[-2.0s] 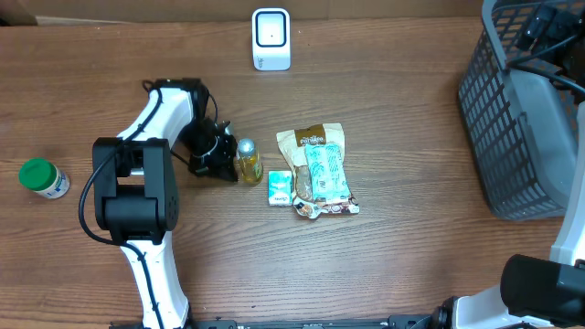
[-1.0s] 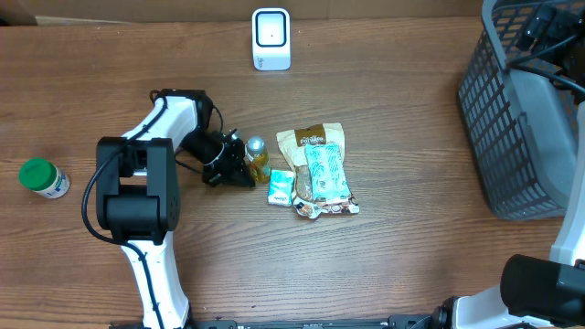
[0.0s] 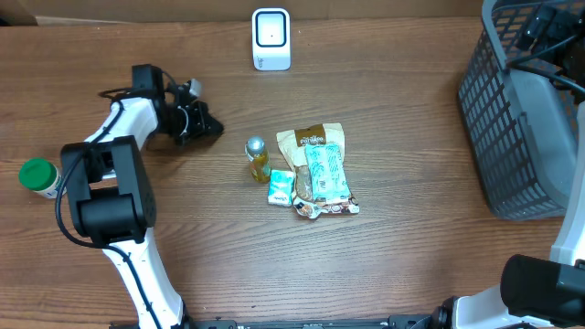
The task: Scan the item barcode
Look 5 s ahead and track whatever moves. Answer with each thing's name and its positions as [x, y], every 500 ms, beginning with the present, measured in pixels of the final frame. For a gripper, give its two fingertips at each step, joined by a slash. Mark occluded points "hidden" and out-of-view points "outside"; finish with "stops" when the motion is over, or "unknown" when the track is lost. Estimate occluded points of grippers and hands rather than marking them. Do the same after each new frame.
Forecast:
robot's left gripper: [225, 127]/[225, 127] [273, 120]/[273, 120] [272, 137]/[272, 137] [257, 144]/[257, 144] [258, 140]/[258, 141] [259, 147]/[259, 147] [255, 156]/[255, 156] [234, 158]/[234, 158] [222, 160]/[222, 160] [235, 165]/[236, 165] [211, 132]/[211, 132]

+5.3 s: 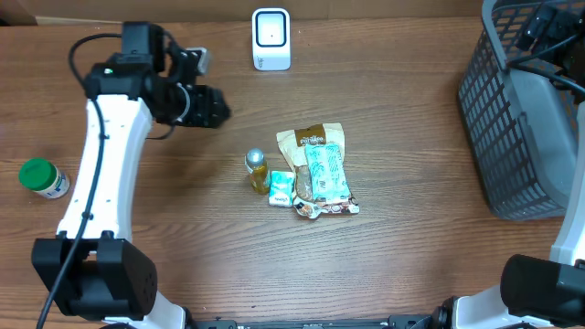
yellow liquid bottle with silver cap: [258, 171] [258, 171] [258, 171] [257, 171] [257, 171] [251, 169] [233, 163] [224, 158] [230, 158] stops
robot's left gripper: [202, 114]/[229, 114] [237, 129]/[264, 139] [239, 139]/[263, 149] [243, 148]/[262, 157] [247, 152]/[257, 157] [247, 152]/[256, 155] [216, 149]/[226, 148] [214, 142]/[223, 137] [217, 150]/[225, 143] [212, 156]/[233, 138] [201, 149]/[244, 131]

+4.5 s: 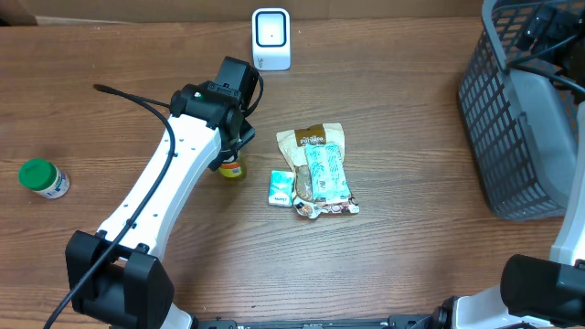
yellow liquid bottle with silver cap: [230, 160] [230, 160] [230, 160] [230, 160] [230, 160] [236, 162] [252, 167] [258, 159] [253, 151] [255, 152] [254, 157]
robot's left gripper: [212, 156]/[233, 138] [201, 149]/[244, 131] [212, 119]/[250, 140] [213, 110]/[241, 148] [215, 132]/[233, 166] [229, 145]/[237, 159] [248, 148]/[258, 158] [259, 135]/[273, 141] [249, 123]/[264, 128] [245, 132]/[261, 136] [249, 143]/[268, 147]

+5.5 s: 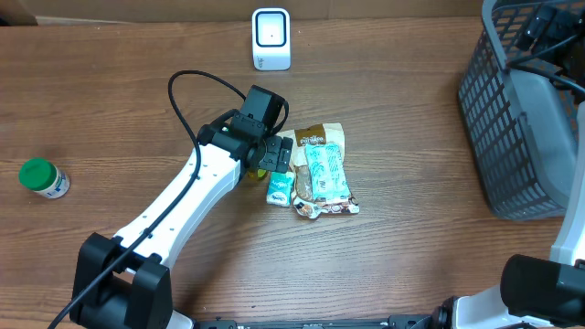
robot's left gripper: [235, 144]/[279, 153] [206, 101]/[259, 104] [179, 111]/[225, 103] [191, 113]/[233, 106] [196, 119]/[238, 114] [216, 132]/[256, 128] [223, 136]/[266, 138] [230, 140]/[274, 145] [238, 142]/[277, 147] [238, 140]/[276, 145] [243, 148]/[270, 152]

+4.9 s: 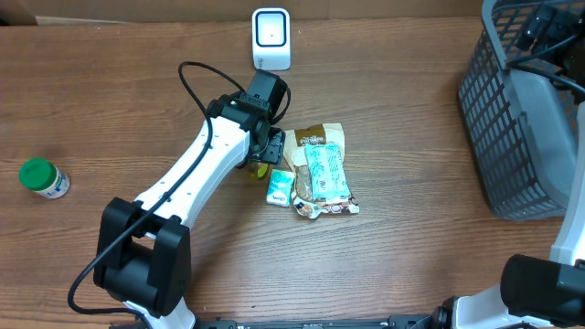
yellow liquid bottle with silver cap: [256, 158] [255, 159] [252, 157] [251, 140] [276, 142] [281, 148] [290, 159] [312, 182] [316, 186] [316, 186] [298, 153]
robot's left gripper: [242, 148]/[271, 152] [248, 151]/[263, 153] [238, 144]/[249, 145] [239, 132]/[247, 133] [262, 126]/[265, 127] [264, 134]/[266, 133] [277, 145]/[280, 144] [304, 167]/[307, 167] stops

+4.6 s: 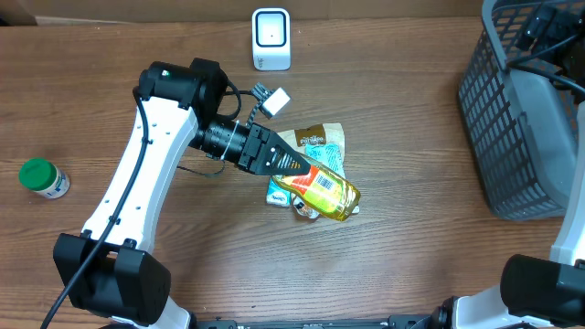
yellow liquid bottle with silver cap: [316, 186] [293, 145] [270, 103] [251, 69] hidden [253, 4] [250, 6] [247, 7] [253, 12] [258, 16] [259, 14]
robot's left gripper: [303, 168]/[306, 167] [298, 161]/[303, 163] [255, 132]/[265, 131] [219, 38]/[232, 39] outside/[252, 6] [259, 6]/[265, 16] [259, 7]/[263, 17] [258, 3]/[262, 12] [268, 8]/[273, 16] [268, 13]/[273, 21] [271, 8]/[277, 16]

